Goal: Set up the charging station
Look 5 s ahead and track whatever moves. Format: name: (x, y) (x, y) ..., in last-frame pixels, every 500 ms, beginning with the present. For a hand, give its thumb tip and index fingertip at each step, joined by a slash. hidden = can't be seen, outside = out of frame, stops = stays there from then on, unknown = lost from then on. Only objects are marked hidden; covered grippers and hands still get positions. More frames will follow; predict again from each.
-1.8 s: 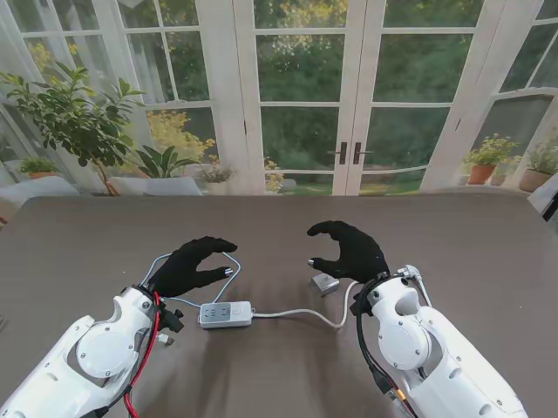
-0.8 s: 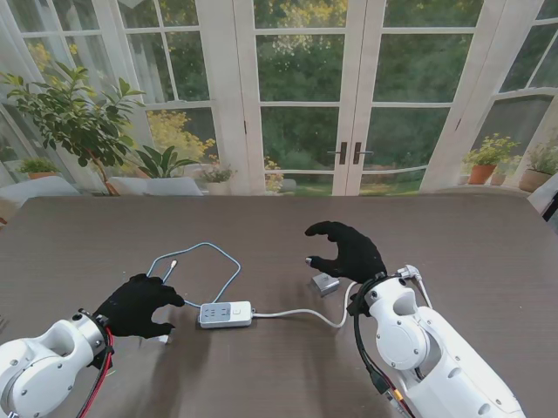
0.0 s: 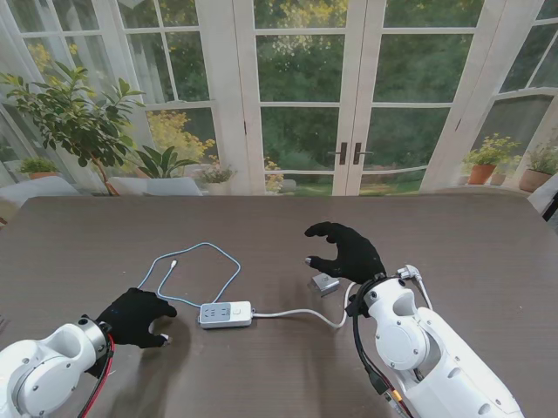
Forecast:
light blue USB cable: (185, 286) (184, 286) (184, 286) (184, 286) (186, 286) (189, 286) (191, 285) (192, 285) stops
left robot hand: (168, 341)/(175, 314) (166, 342)/(171, 319) (163, 345)/(165, 325) (163, 344)/(163, 332) (171, 342)/(170, 334) (183, 335)/(182, 329) (196, 328)/(194, 321) (208, 326)/(205, 320) (212, 322)/(210, 316) (213, 322)/(211, 314) (213, 317)/(211, 310)
right robot hand: (307, 260)/(305, 233) (306, 260)/(306, 235) (307, 259)/(306, 235) (307, 259)/(306, 235) (307, 259)/(307, 235) (307, 259)/(307, 235) (306, 259)/(306, 236) (306, 259)/(306, 236) (306, 259)/(306, 236) (305, 260)/(305, 237) (308, 265)/(308, 245)

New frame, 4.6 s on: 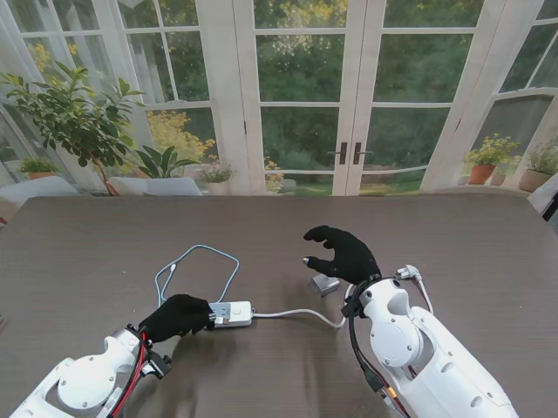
light blue USB cable: (194, 284) (197, 283) (197, 283) (198, 283) (198, 283) (199, 283) (201, 279) (204, 274) (208, 271) stops
grey USB charger block: (325, 283) (325, 283) (325, 283) (325, 283) (326, 284) (327, 282) (320, 277) (296, 274) (274, 285) (267, 288) (265, 288)
left robot hand: (214, 323)/(211, 314) (213, 316)/(211, 309) (213, 313)/(211, 308) (214, 313)/(212, 307) (214, 313)/(213, 307) (215, 313)/(214, 307) (221, 303)/(219, 298) (230, 288)/(227, 285) (235, 280)/(232, 279) stops
right robot hand: (304, 260)/(304, 238) (309, 266)/(309, 247) (316, 281)/(314, 257) (322, 294)/(318, 266) (322, 296)/(319, 271) (320, 291)/(321, 269) (316, 289)/(315, 265) (293, 288)/(293, 261) (272, 301)/(270, 271) (264, 304)/(263, 274) (262, 304)/(262, 274)

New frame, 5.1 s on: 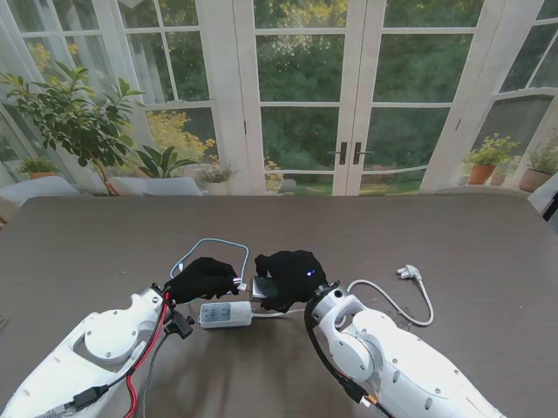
left robot hand: (240, 280)/(236, 280) (242, 280)/(238, 280) (244, 277)/(239, 277) (244, 275)/(239, 277) (245, 273)/(240, 276) (245, 271)/(240, 275) (242, 270)/(236, 274) (242, 268)/(237, 273) (243, 270)/(238, 274) (244, 269)/(239, 273) (242, 274)/(238, 278)

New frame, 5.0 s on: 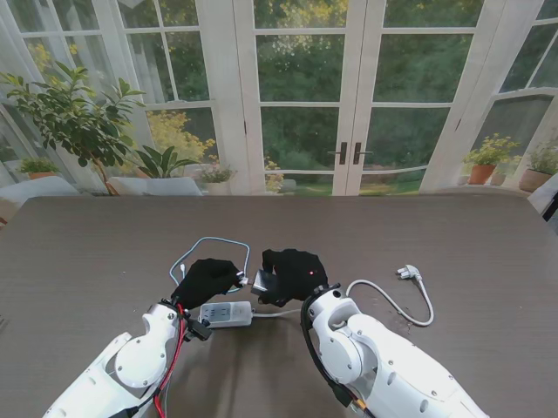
left robot hand: (242, 274)/(238, 278) (242, 274)/(238, 278) (244, 276)/(239, 280) (245, 275)/(240, 279) (246, 274)/(241, 278) (248, 274)/(243, 278) (249, 272)/(243, 277) (249, 270)/(244, 274) (250, 267)/(245, 272) stops

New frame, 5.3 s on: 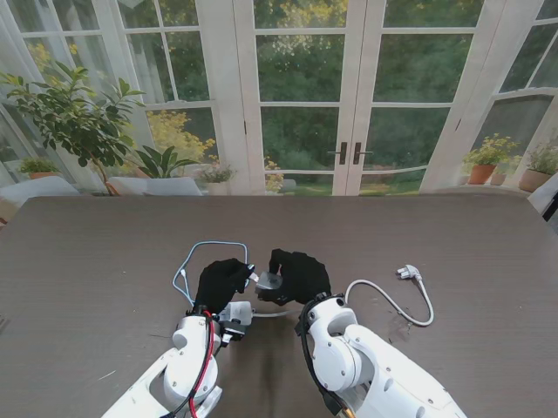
light blue USB cable: (211, 273) (210, 280) (210, 286) (210, 290) (209, 291) (210, 288) (211, 287) (212, 288) stops
left robot hand: (253, 267)/(248, 272) (254, 282)/(250, 286) (254, 297)/(250, 298) (249, 310)/(246, 307) (243, 309)/(242, 303) (240, 291)/(238, 286) (242, 285)/(239, 281) (244, 285)/(239, 281) stops
right robot hand: (259, 296)/(273, 272) (259, 292)/(273, 273) (260, 288)/(275, 273) (262, 285)/(277, 269) (262, 284)/(278, 269) (261, 287)/(276, 272) (262, 288)/(275, 273) (262, 289)/(275, 273) stops

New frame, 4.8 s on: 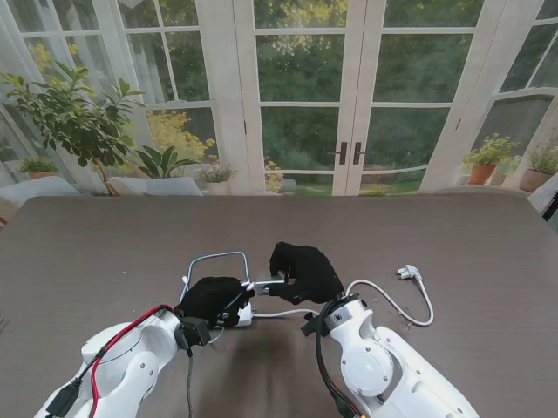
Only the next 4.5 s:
grey USB charger block: (270, 282) (266, 290) (264, 295) (262, 299) (260, 302) (261, 301) (260, 301) (259, 299) stops
left robot hand: (248, 286)/(242, 283) (245, 292)/(238, 288) (243, 296)/(237, 291) (243, 300)/(236, 295) (242, 302)/(236, 297) (242, 300)/(237, 295) (244, 297)/(239, 292) (245, 294)/(240, 290) stops
right robot hand: (263, 290)/(275, 274) (260, 298)/(269, 281) (258, 304)/(267, 286) (256, 308)/(264, 290) (254, 311)/(263, 293) (254, 310)/(263, 291) (253, 309)/(263, 291) (252, 307)/(263, 290) stops

